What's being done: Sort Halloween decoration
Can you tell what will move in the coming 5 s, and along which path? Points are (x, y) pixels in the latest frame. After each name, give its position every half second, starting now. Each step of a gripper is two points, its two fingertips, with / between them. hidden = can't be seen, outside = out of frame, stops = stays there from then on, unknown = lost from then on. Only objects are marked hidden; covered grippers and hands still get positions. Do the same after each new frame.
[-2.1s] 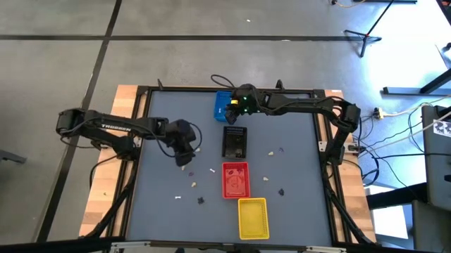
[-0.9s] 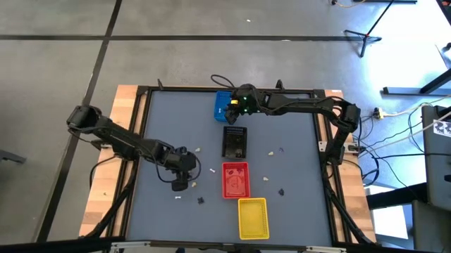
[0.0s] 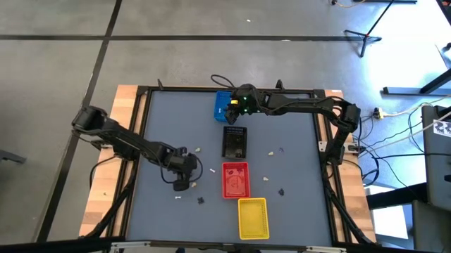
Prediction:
robot's left gripper: (191, 171)/(191, 177) (191, 173)/(191, 177) (191, 174)/(191, 175) (191, 175)/(191, 175) (199, 169)/(199, 169) (224, 155)/(224, 155) (234, 169)/(234, 169) (234, 169)/(233, 172) stops
robot's right gripper: (224, 109)/(228, 105) (224, 109)/(228, 105) (224, 109)/(228, 105) (224, 109)/(228, 105) (230, 111)/(234, 106) (246, 119)/(249, 113) (253, 137)/(254, 131) (265, 145)/(266, 138) (272, 152)/(271, 144) (271, 156)/(270, 150) (269, 157)/(268, 150)

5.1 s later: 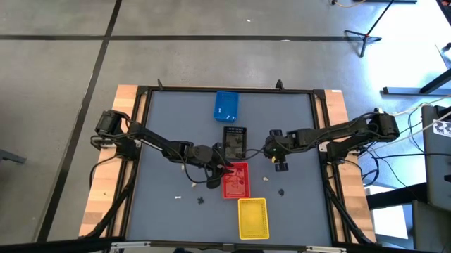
robot's left gripper: (234, 167)/(233, 172) (234, 167)/(234, 172) (234, 167)/(234, 172) (234, 167)/(234, 172) (234, 167)/(234, 172) (234, 167)/(234, 172) (234, 164)/(234, 169) (234, 160)/(233, 165) (227, 151)/(228, 156) (224, 150)/(225, 155) (223, 145)/(224, 152)
robot's right gripper: (269, 157)/(268, 150) (269, 156)/(269, 150) (271, 157)/(270, 151) (271, 157)/(270, 151) (271, 155)/(270, 153) (267, 158)/(266, 155) (261, 181)/(260, 179) (267, 205)/(265, 202) (262, 218)/(261, 215) (260, 220)/(258, 215) (261, 222)/(257, 213)

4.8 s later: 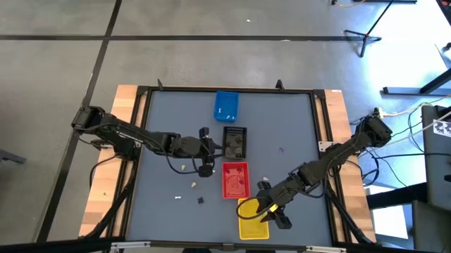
robot's left gripper: (224, 149)/(225, 155) (211, 142)/(213, 151) (202, 142)/(203, 151) (201, 143)/(202, 152) (198, 145)/(200, 153) (199, 146)/(201, 155) (199, 148)/(200, 154) (199, 150)/(199, 152) (203, 153)/(203, 155) (220, 165)/(219, 167) (230, 174)/(229, 176)

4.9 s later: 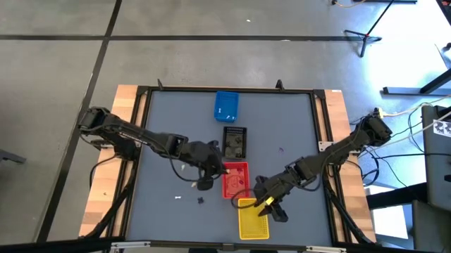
small white skull decoration: (228, 171) (235, 184) (238, 195) (240, 200) (238, 199) hidden hidden hidden hidden hidden hidden
robot's left gripper: (228, 171)/(227, 173) (234, 184)/(233, 186) (238, 197)/(238, 199) (237, 201)/(237, 203) (237, 200)/(237, 201) (242, 187)/(241, 189) (246, 168)/(246, 169) (247, 159)/(247, 160) stops
robot's right gripper: (259, 216)/(256, 208) (259, 213)/(255, 204) (257, 210)/(254, 201) (254, 207)/(252, 198) (274, 196)/(274, 188) (283, 183)/(284, 175) (282, 159)/(283, 151) (286, 151)/(287, 143) (282, 152)/(283, 145) stops

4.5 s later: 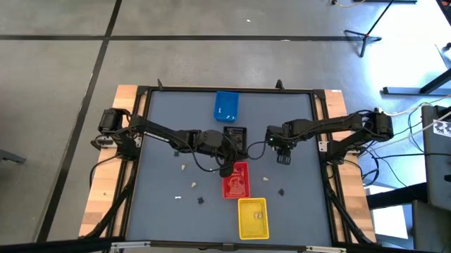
robot's left gripper: (247, 156)/(247, 158) (247, 156)/(247, 157) (247, 156)/(247, 157) (247, 156)/(247, 157) (247, 156)/(247, 157) (247, 155)/(247, 157) (239, 147)/(240, 149) (226, 140)/(226, 142) (216, 144)/(216, 146) (214, 144)/(214, 150) (214, 151)/(213, 159)
robot's right gripper: (280, 152)/(282, 145) (281, 153)/(282, 146) (281, 152)/(281, 149) (281, 151)/(281, 150) (277, 149)/(277, 148) (265, 149)/(266, 147) (248, 158)/(248, 156) (245, 177)/(244, 175) (245, 179)/(244, 176) (246, 180)/(243, 172) (248, 180)/(246, 172)

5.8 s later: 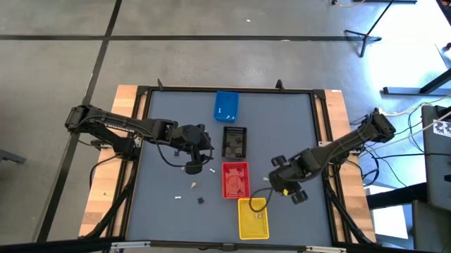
robot's right gripper: (283, 190)/(279, 182) (284, 194)/(280, 187) (283, 194)/(279, 187) (284, 194)/(279, 187) (285, 195)/(280, 188) (285, 195)/(280, 189) (284, 194)/(280, 190) (283, 193)/(281, 191) (277, 196)/(274, 193) (270, 189)/(268, 186) (268, 188)/(266, 185)

